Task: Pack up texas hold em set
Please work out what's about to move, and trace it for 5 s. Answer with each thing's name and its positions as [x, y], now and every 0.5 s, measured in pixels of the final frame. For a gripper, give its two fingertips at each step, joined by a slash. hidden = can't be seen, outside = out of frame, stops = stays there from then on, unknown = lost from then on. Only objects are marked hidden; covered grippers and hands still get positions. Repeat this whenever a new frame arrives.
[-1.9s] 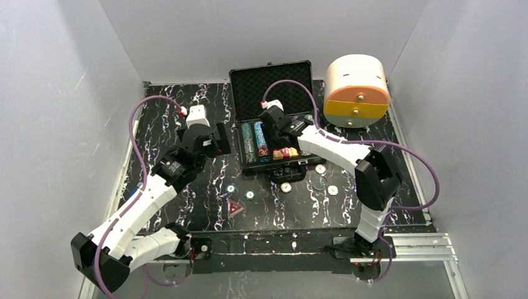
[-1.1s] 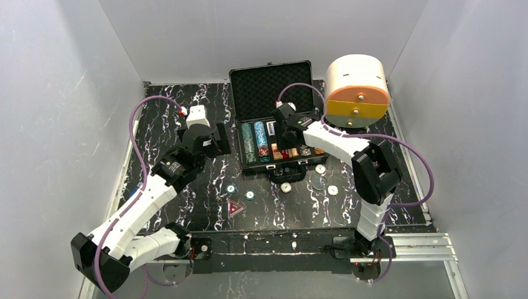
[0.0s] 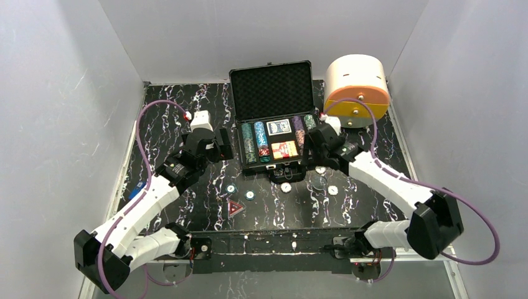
clear round dealer button: [319, 183] [319, 183] [319, 183] [321, 181] hidden hidden [280, 127] [279, 127] hidden hidden [279, 127]
robot's left gripper: [209, 149]/[231, 145] [213, 151]/[235, 147] [214, 151]/[236, 147] [214, 151]/[236, 147] [213, 150]/[235, 147] [212, 151]/[234, 147] [212, 154]/[234, 149] [212, 154]/[234, 150] [211, 154]/[233, 150] [196, 151]/[219, 144] [171, 141]/[194, 131]
robot's right gripper: [306, 158]/[329, 160] [311, 177]/[331, 180] [309, 179]/[329, 182] [313, 181]/[329, 183] [306, 152]/[322, 155] [281, 120]/[295, 122] [270, 119]/[284, 119] [269, 123]/[285, 123] [268, 119]/[288, 119] [254, 171]/[275, 164] [229, 213]/[246, 197]

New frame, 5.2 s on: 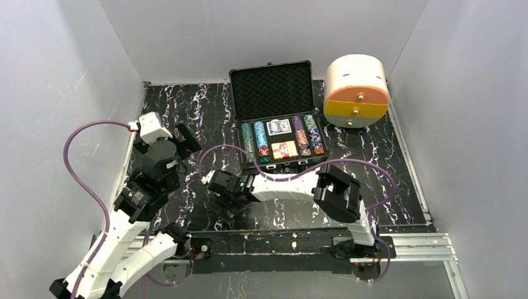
robot's left gripper: [168, 140]/[192, 129] [168, 141]/[193, 131] [170, 141]/[195, 131] [170, 141]/[195, 131] [173, 142]/[198, 132] [175, 142]/[200, 133] [176, 142]/[201, 133] [179, 142]/[203, 134] [182, 142]/[206, 134] stops
robot's right gripper: [226, 220]/[240, 201] [227, 219]/[240, 200] [230, 213]/[240, 199] [235, 181]/[248, 170] [273, 143]/[289, 138] [277, 146]/[292, 143] [274, 151]/[293, 147] [292, 146]/[313, 145] [316, 163]/[333, 166] [313, 166]/[329, 170] [313, 168]/[328, 170]

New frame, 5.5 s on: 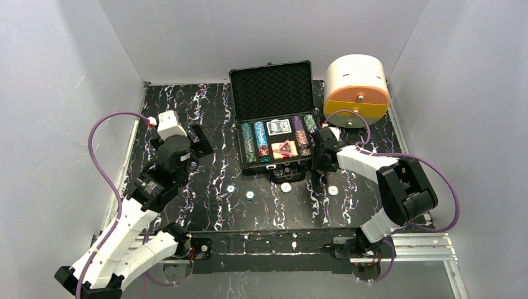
robot's left gripper: [183, 143]/[207, 135] [199, 147]/[222, 141] [208, 150]/[230, 145] stops
robot's right gripper: [317, 167]/[327, 169] [320, 172]/[329, 174] [316, 175]/[334, 178] [316, 168]/[330, 170] [318, 168]/[328, 169] [315, 170]/[331, 173] [315, 168]/[327, 170] [318, 173]/[326, 174] [314, 173]/[330, 176] [313, 169]/[323, 170] [316, 172]/[326, 173]

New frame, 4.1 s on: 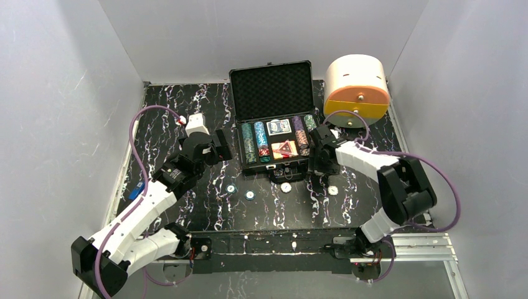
white poker chip: [318, 171] hidden hidden [318, 173] [318, 173] [319, 176] [304, 175] [296, 180] [290, 184] [286, 187] [286, 187]
robot's right gripper: [313, 172]/[329, 174] [313, 169]/[323, 170] [317, 173]/[326, 174] [312, 174]/[330, 176] [313, 171]/[324, 172] [316, 173]/[326, 174] [300, 172]/[310, 173] [284, 184]/[294, 183] [282, 184]/[293, 183] [289, 177]/[305, 177] [326, 177]/[342, 183]

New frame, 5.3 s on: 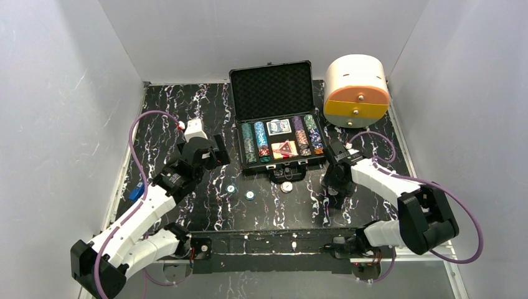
white poker chip: [332, 190] [332, 190] [327, 189] [313, 187] [300, 184] [291, 186] [288, 187] [286, 188] [286, 188] [285, 188] [282, 178]
robot's left gripper: [206, 156]/[228, 150] [206, 156]/[228, 150] [206, 156]/[228, 150] [206, 156]/[228, 150] [206, 156]/[228, 150] [205, 155]/[227, 150] [204, 155]/[226, 150] [204, 155]/[226, 150] [204, 155]/[226, 150] [221, 169]/[240, 164] [258, 192]/[271, 190]
robot's right gripper: [328, 188]/[343, 194] [327, 188]/[342, 194] [328, 187]/[339, 191] [326, 187]/[337, 190] [300, 179]/[310, 181] [285, 184]/[295, 185] [278, 183]/[296, 183] [280, 186]/[294, 185] [281, 187]/[292, 187] [279, 186]/[291, 186] [277, 175]/[288, 176]

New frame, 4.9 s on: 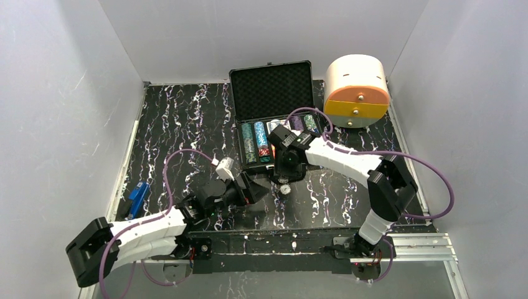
white poker chip: [283, 179] [276, 168] hidden hidden hidden hidden [288, 173] [288, 176] [287, 166] hidden hidden
white poker chip: [283, 179] [276, 168] hidden hidden hidden hidden [288, 173] [292, 180] [289, 167] hidden hidden
robot's left gripper: [256, 192]/[269, 190] [268, 187]/[280, 183] [271, 176]/[277, 172] [273, 172]/[275, 170] [276, 171]/[276, 171] [281, 174]/[281, 174] [289, 179]/[289, 179] [290, 183]/[290, 183] [288, 178]/[290, 185] [241, 158]/[258, 165] [228, 157]/[248, 160]
robot's right gripper: [277, 177]/[289, 178] [270, 165]/[281, 167] [266, 167]/[278, 170] [265, 168]/[276, 172] [263, 166]/[280, 171] [283, 152]/[293, 154] [290, 173]/[290, 168] [291, 177]/[290, 175] [290, 169]/[290, 169] [295, 149]/[295, 149] [308, 157]/[308, 156]

